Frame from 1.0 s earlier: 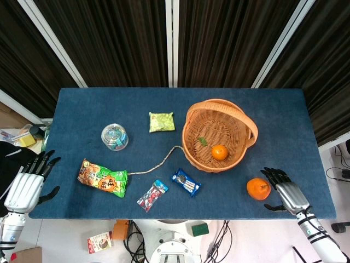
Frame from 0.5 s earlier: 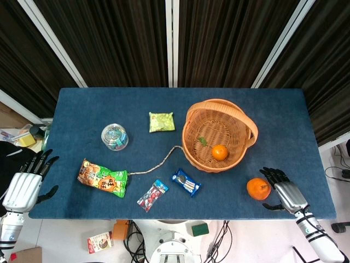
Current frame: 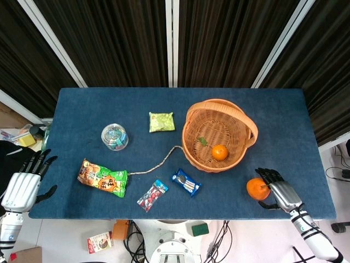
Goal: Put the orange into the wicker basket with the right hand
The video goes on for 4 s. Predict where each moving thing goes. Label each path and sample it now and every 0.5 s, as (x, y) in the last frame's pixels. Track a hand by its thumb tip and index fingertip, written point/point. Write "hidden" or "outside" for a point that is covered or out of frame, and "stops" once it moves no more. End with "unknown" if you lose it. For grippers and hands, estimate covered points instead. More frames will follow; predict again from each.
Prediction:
large orange: (259, 189) (258, 188) (250, 184) (232, 169) (219, 146) (210, 138) (211, 131) (215, 129) (213, 129)
right robot hand: (259, 202)/(256, 170) (259, 198)/(254, 178) (252, 196)/(245, 173) (235, 181)/(227, 158) (220, 157)/(216, 135) (215, 149)/(212, 124) (213, 154)/(208, 126) (222, 179)/(215, 150) (274, 193)/(272, 163)

